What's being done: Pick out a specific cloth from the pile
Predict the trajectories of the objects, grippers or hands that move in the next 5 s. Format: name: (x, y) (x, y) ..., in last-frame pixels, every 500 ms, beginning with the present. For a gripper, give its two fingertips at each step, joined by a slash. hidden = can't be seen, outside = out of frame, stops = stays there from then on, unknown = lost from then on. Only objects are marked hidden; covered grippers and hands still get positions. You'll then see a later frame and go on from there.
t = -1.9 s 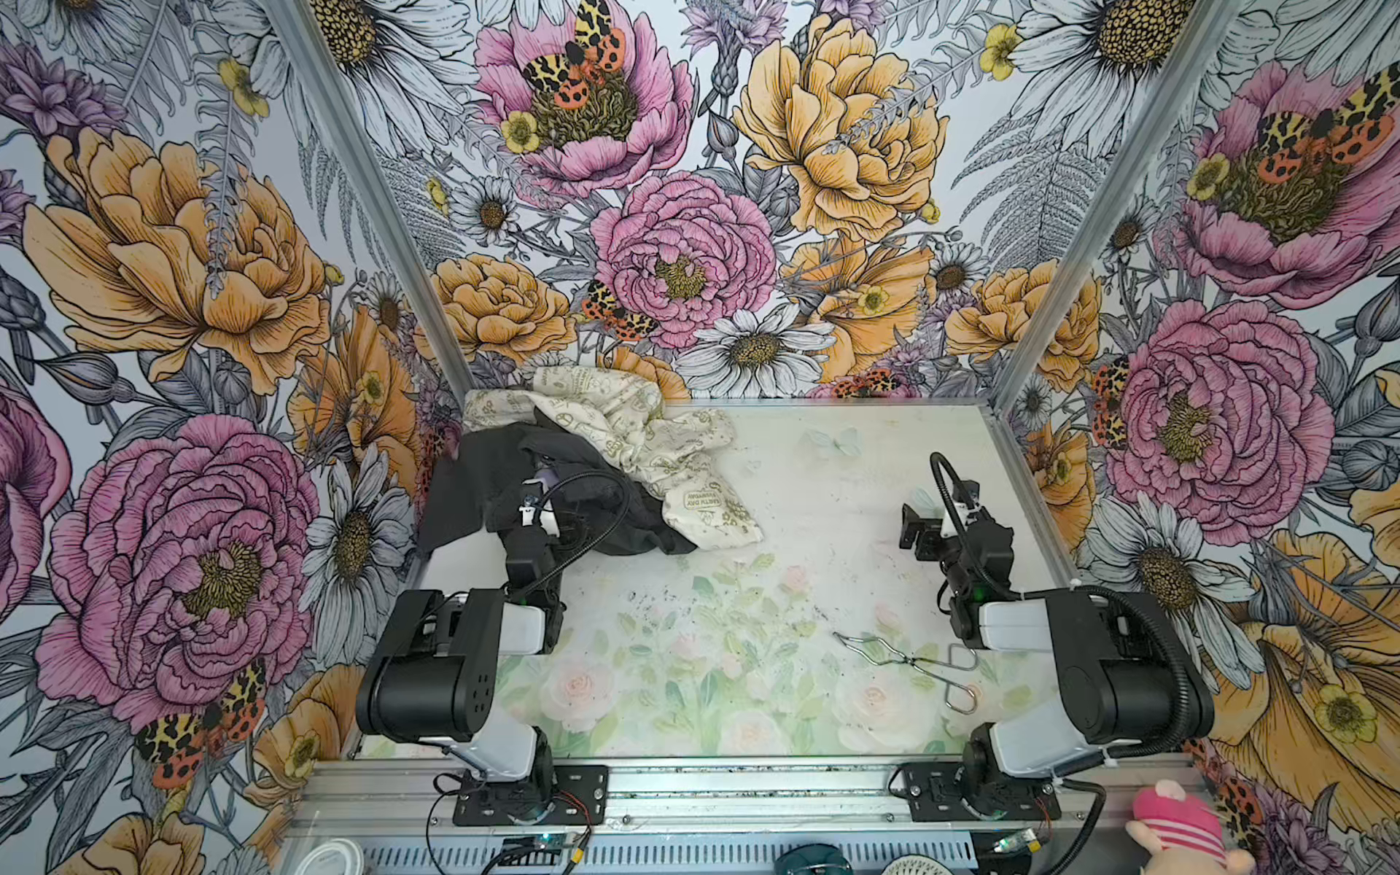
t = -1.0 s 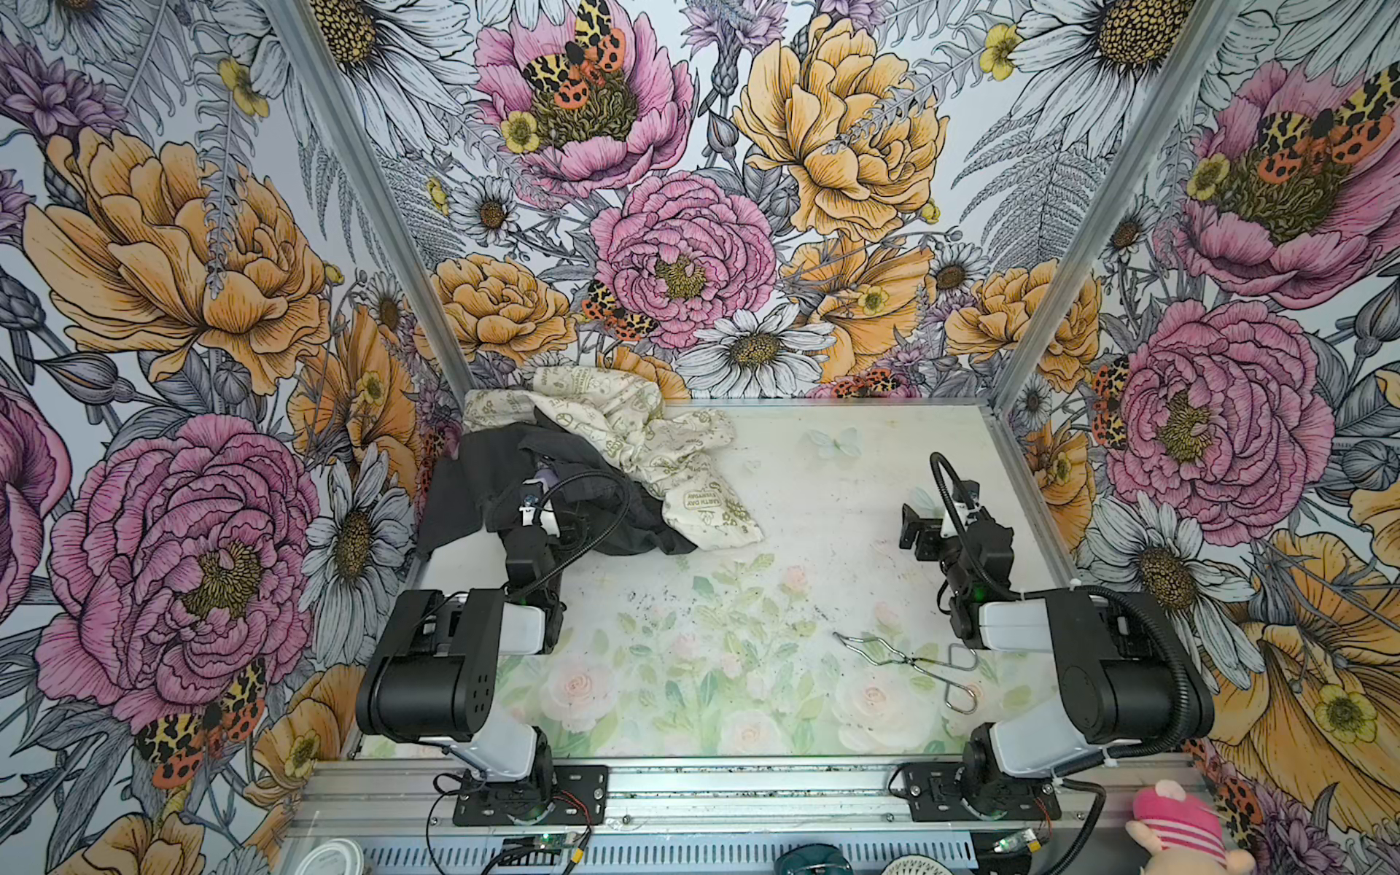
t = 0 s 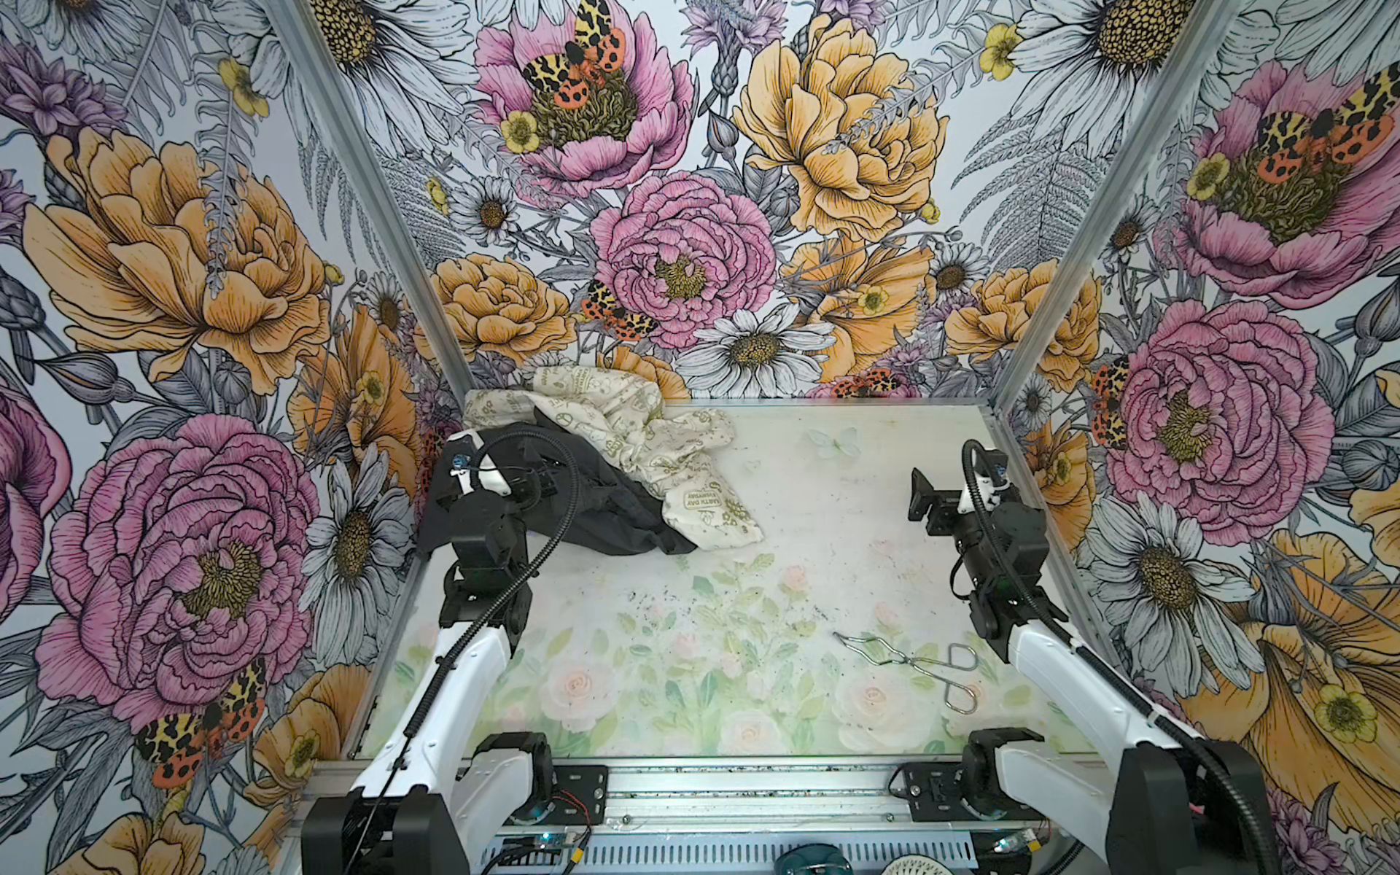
left gripper: (470, 459)/(547, 464) (495, 455)/(542, 470) (508, 449)/(540, 471) (518, 469)/(535, 482) (516, 540)/(529, 533) (510, 565)/(523, 573) (508, 516)/(527, 510) (507, 498)/(528, 485) (516, 513)/(532, 500) (518, 500)/(528, 493) (517, 480)/(526, 474)
right gripper: (910, 516)/(917, 468) (888, 538)/(877, 487) (879, 552)/(860, 499) (879, 556)/(858, 506) stops

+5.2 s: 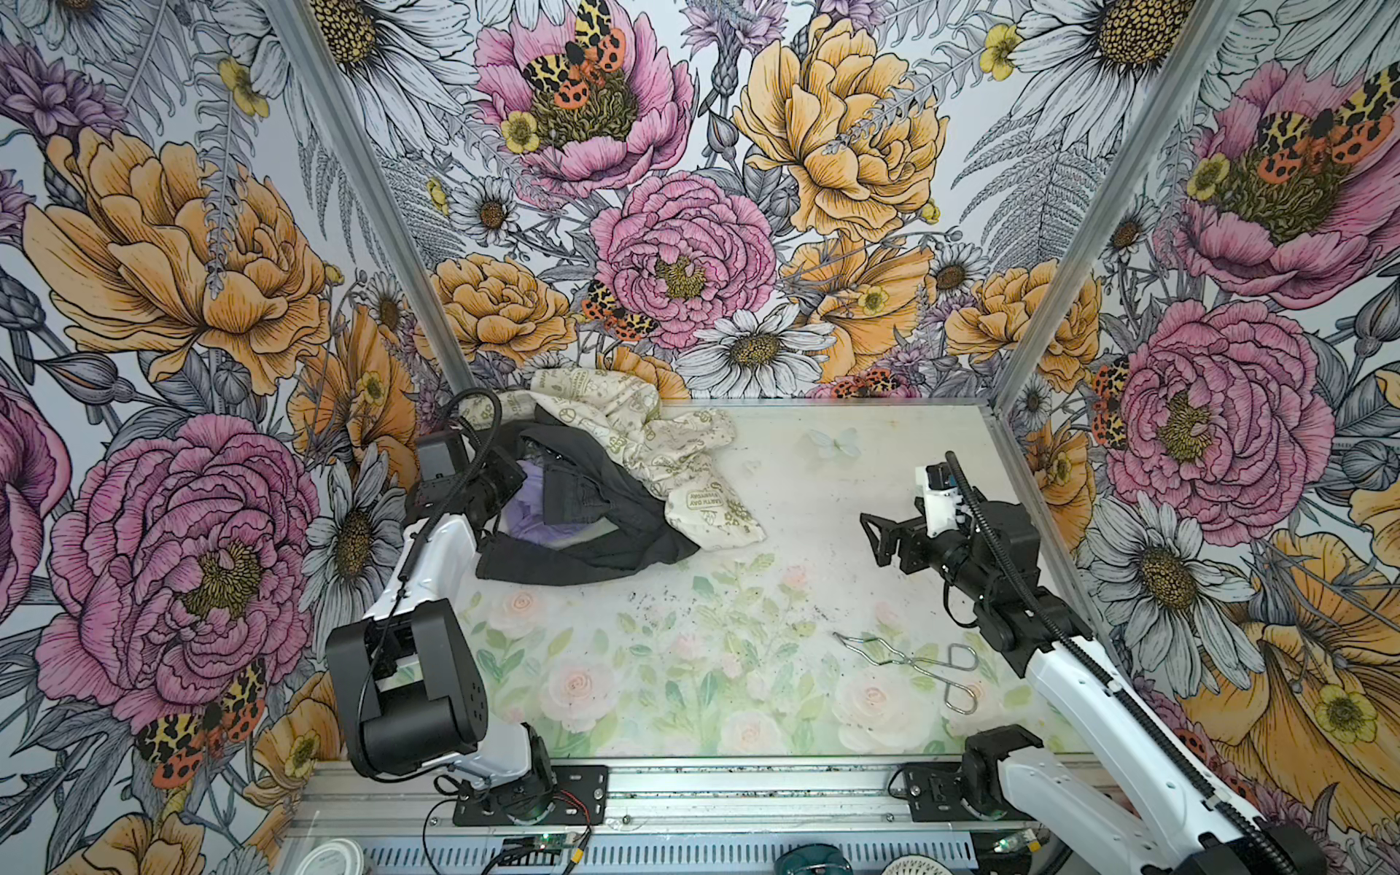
purple cloth: (542, 501) (538, 501) (525, 497) (522, 467) (551, 440) (591, 418) (652, 407) (744, 405) (825, 431) (868, 503) (862, 499)
left gripper: (516, 472)/(525, 468) (507, 457)/(516, 453) (497, 437)/(505, 433) (500, 402)/(508, 397) (518, 363)/(527, 359) (562, 324)/(571, 319) (641, 306)/(650, 302) (759, 305)/(768, 301) (852, 348)/(864, 339) (892, 453)/(914, 431) (796, 510)/(825, 475)
right gripper: (882, 564)/(860, 514) (882, 564)/(860, 514) (882, 564)/(860, 514) (882, 564)/(860, 514) (882, 564)/(860, 514) (882, 564)/(860, 514) (884, 567)/(864, 514) (892, 560)/(876, 506) (909, 552)/(903, 497) (934, 547)/(941, 494) (886, 536)/(888, 499)

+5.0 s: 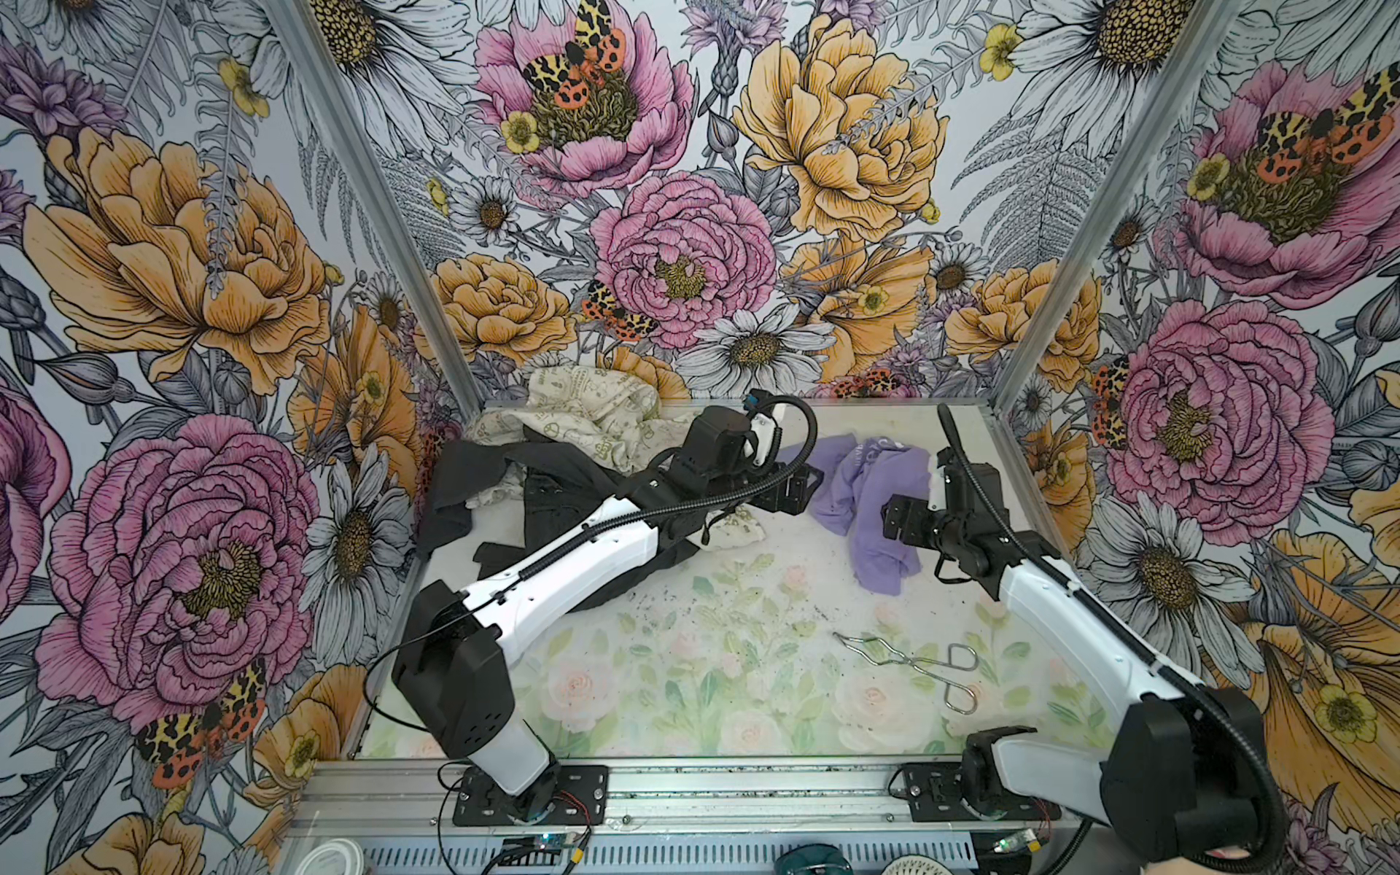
purple cloth: (862, 499) (855, 497) (848, 458) (861, 422) (897, 464) (900, 477) (902, 479) (910, 486) stops
left gripper: (796, 510)/(825, 475) (738, 597)/(767, 547) (720, 623)/(748, 568) (716, 628)/(745, 569) (708, 623)/(734, 561) (703, 615)/(724, 551) (702, 612)/(718, 546) (700, 610)/(713, 545) (560, 530)/(626, 525) (484, 545)/(558, 540) (486, 542)/(564, 540)
right gripper: (886, 536)/(888, 499) (854, 524)/(855, 493) (858, 444)/(859, 422) (889, 378)/(892, 359) (940, 447)/(943, 421) (935, 500)/(937, 467) (928, 541)/(927, 514) (967, 553)/(965, 529) (976, 525)/(982, 486) (934, 566)/(943, 529) (921, 562)/(928, 525)

